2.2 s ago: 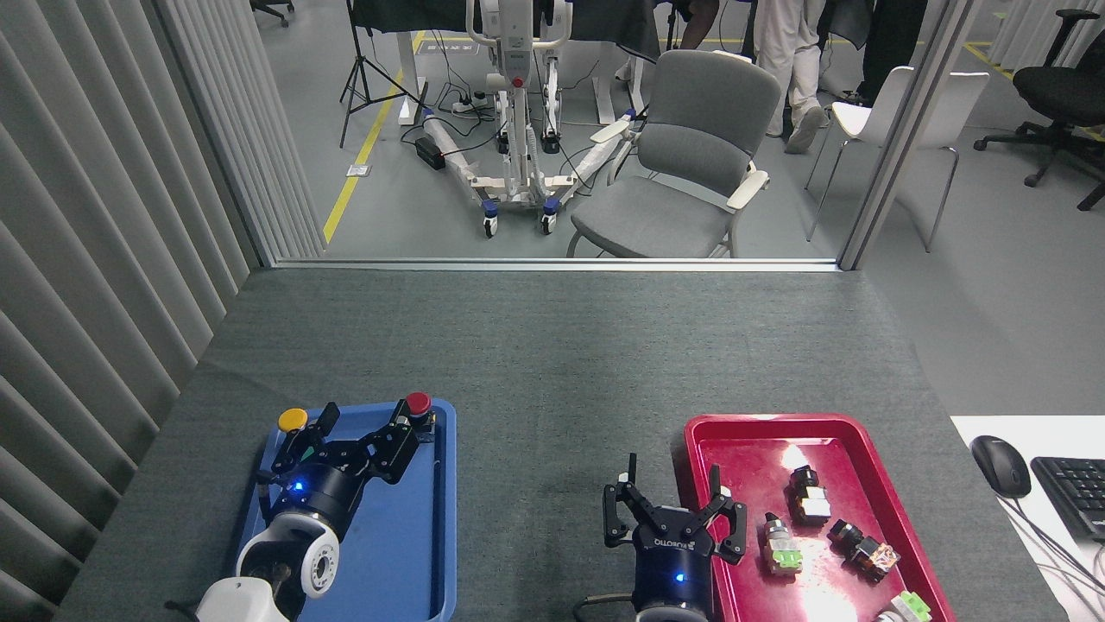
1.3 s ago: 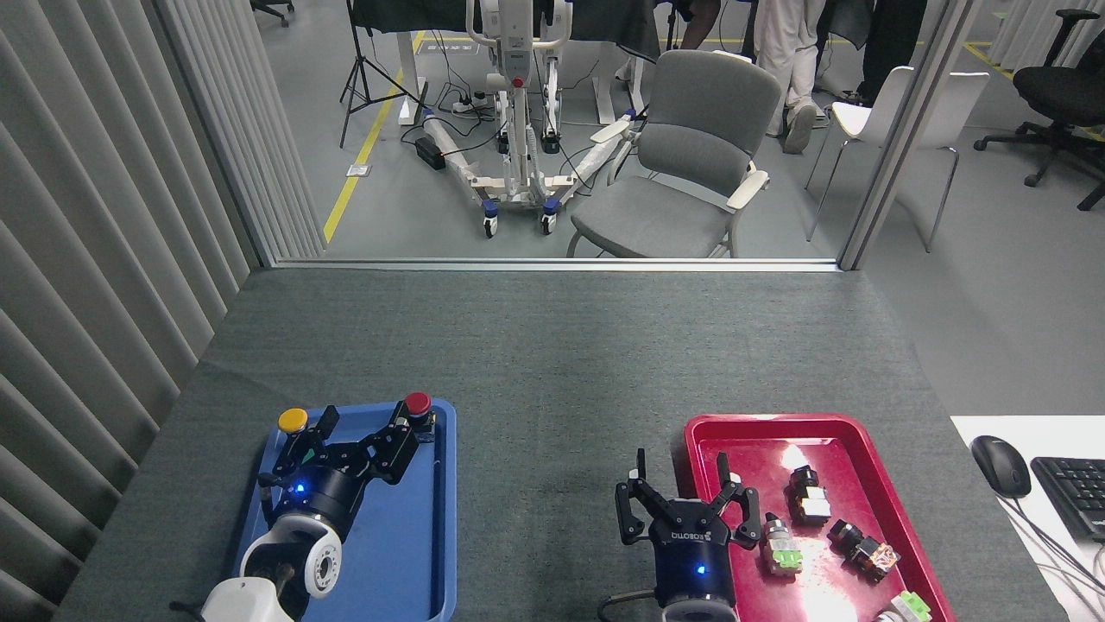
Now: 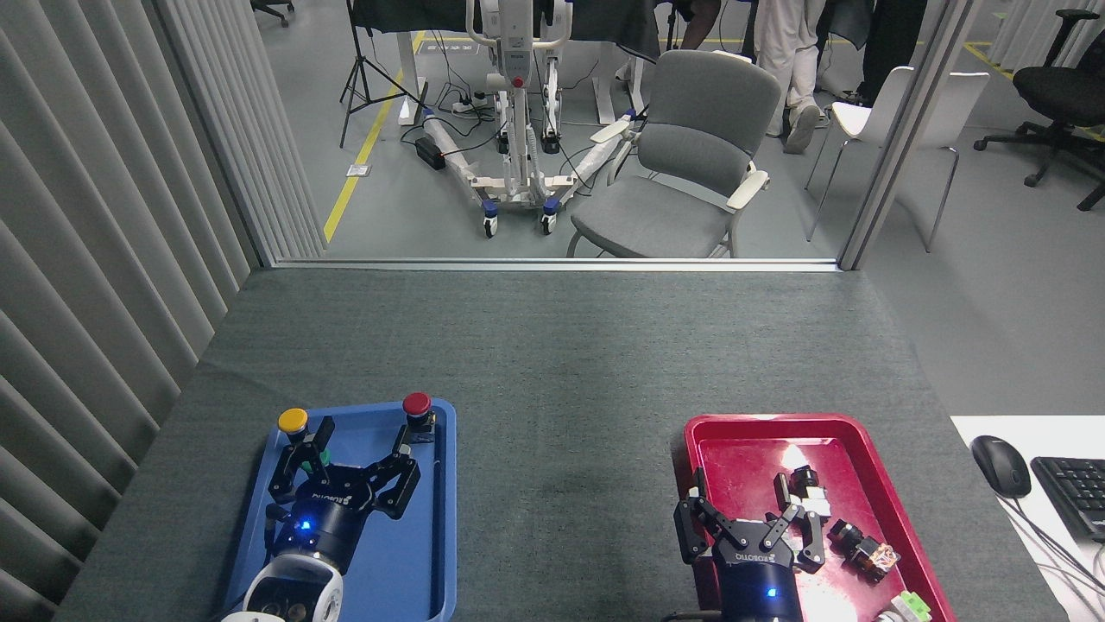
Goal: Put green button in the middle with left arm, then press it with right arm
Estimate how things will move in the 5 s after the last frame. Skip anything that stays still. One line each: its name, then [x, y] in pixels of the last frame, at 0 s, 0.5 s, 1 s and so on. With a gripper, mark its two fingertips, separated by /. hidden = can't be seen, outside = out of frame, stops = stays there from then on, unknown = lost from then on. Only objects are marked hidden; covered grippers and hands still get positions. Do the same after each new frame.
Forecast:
green push button: [319, 472] [319, 472] [319, 472] [319, 472] [319, 472] [319, 472] [319, 472] [319, 472] [327, 463] [395, 463] [489, 483]
robot's left gripper: [333, 415]/[403, 422] [327, 433]/[396, 437] [310, 444]/[378, 448] [290, 463]/[361, 468] [267, 487]/[335, 487] [264, 478]/[331, 477] [262, 470]/[329, 467] [287, 455]/[327, 454] [325, 455]/[325, 455] [378, 438]/[378, 438] [510, 475]/[510, 475]
robot's right gripper: [775, 474]/[701, 469] [785, 463]/[713, 455] [794, 458]/[722, 452] [799, 455]/[726, 448] [812, 450]/[738, 445] [830, 448]/[754, 445] [840, 452]/[764, 450] [840, 452]/[765, 453] [838, 452]/[763, 453] [832, 451]/[757, 452] [828, 451]/[753, 451]

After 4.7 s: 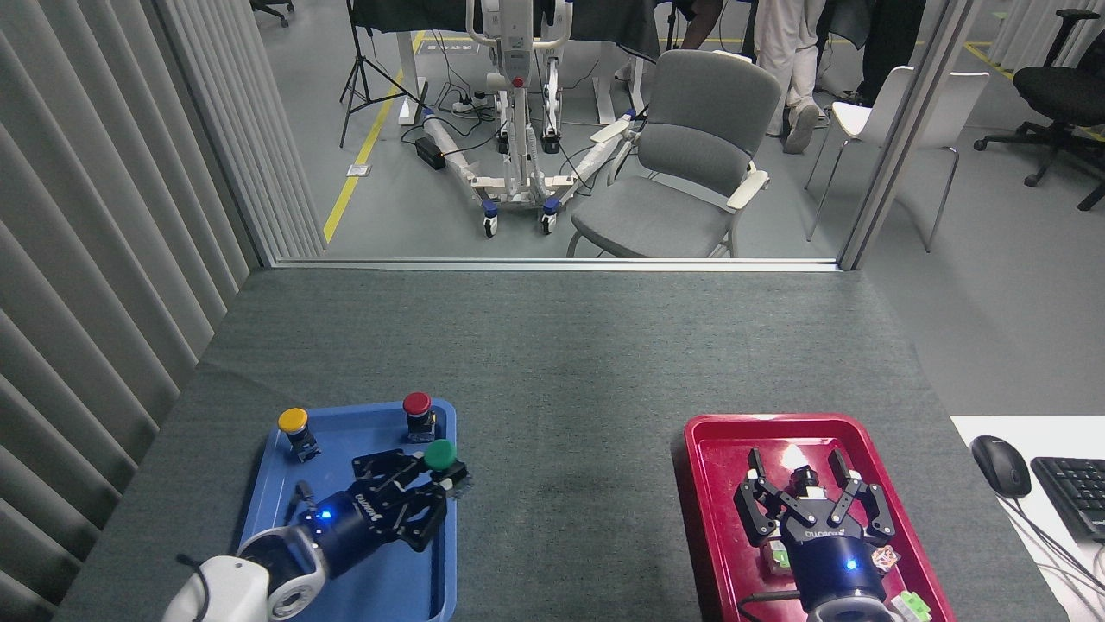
green push button: [445, 466] [525, 496] [546, 508] stops
robot's left gripper: [453, 452]/[453, 452] [541, 482]/[541, 482] [551, 492]/[572, 512] [525, 482]/[574, 524] [478, 477]/[530, 509] [383, 443]/[438, 460] [278, 445]/[343, 437] [303, 425]/[368, 418] [304, 391]/[369, 386] [295, 389]/[361, 383] [287, 385]/[353, 379]
robot's right gripper: [830, 451]/[755, 451] [829, 450]/[754, 450] [826, 449]/[751, 449] [824, 448]/[749, 449] [757, 418]/[685, 428] [697, 409]/[644, 422] [672, 415]/[631, 427] [707, 417]/[642, 432] [650, 425]/[623, 434] [615, 440]/[611, 442] [578, 454]/[578, 454]

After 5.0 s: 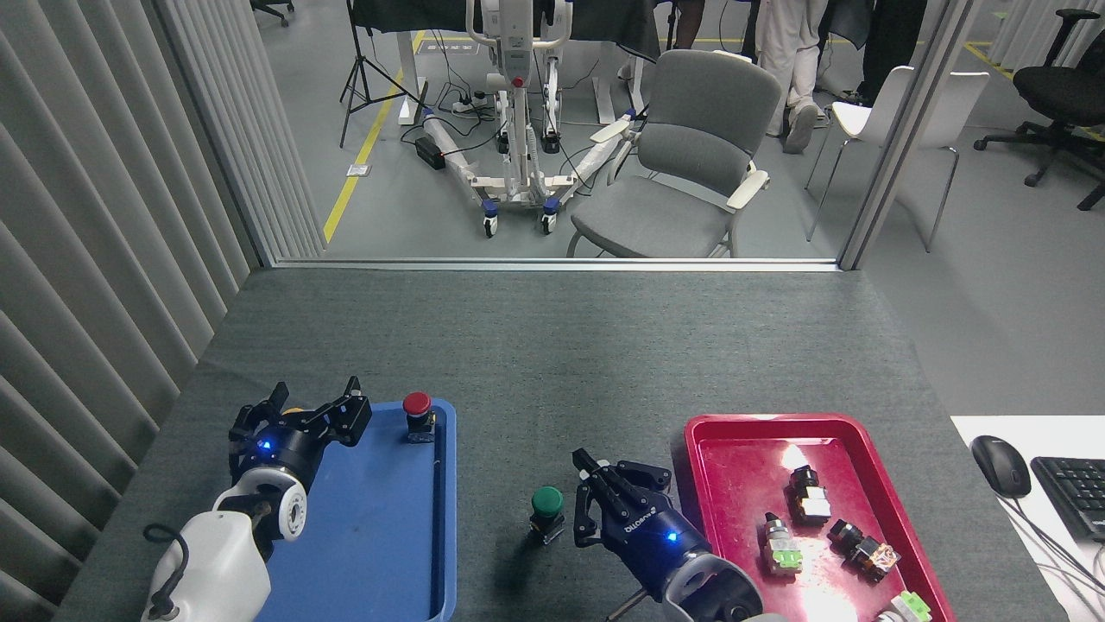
robot's left gripper: [285, 382]/[351, 376] [283, 358]/[349, 351] [268, 359]/[335, 349] [319, 404]/[382, 405] [328, 420]/[391, 424] [324, 435]/[387, 438] [315, 438]/[379, 439] [315, 446]/[382, 442] [321, 445]/[388, 443] [329, 443]/[395, 446] [335, 441]/[403, 452]
robot's right gripper: [576, 454]/[576, 454] [553, 464]/[553, 464] [533, 482]/[533, 482] [533, 494]/[533, 494] [533, 500]/[533, 500] [528, 492]/[528, 492] [549, 458]/[549, 458] [685, 418]/[646, 422] [735, 433]/[683, 419] [739, 430]/[682, 421] [756, 423]/[688, 427]

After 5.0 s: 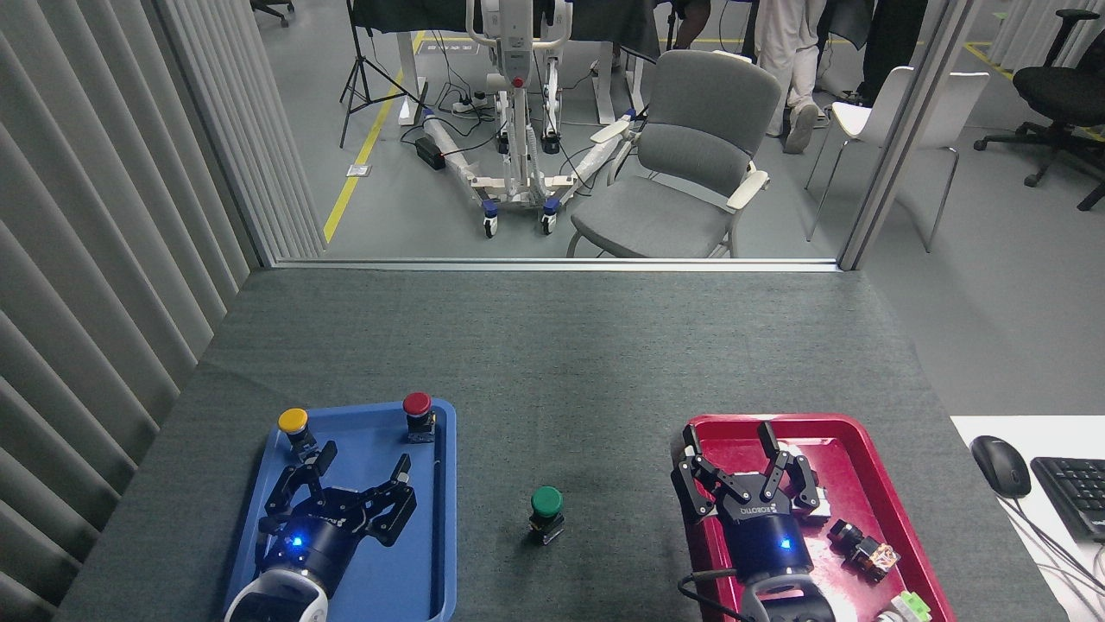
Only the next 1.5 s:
robot's left gripper: [336, 442]/[404, 452] [350, 442]/[416, 455] [348, 449]/[412, 459] [370, 453]/[430, 469]
robot's right gripper: [757, 423]/[689, 427] [762, 429]/[691, 439] [760, 432]/[689, 442] [752, 444]/[683, 452]

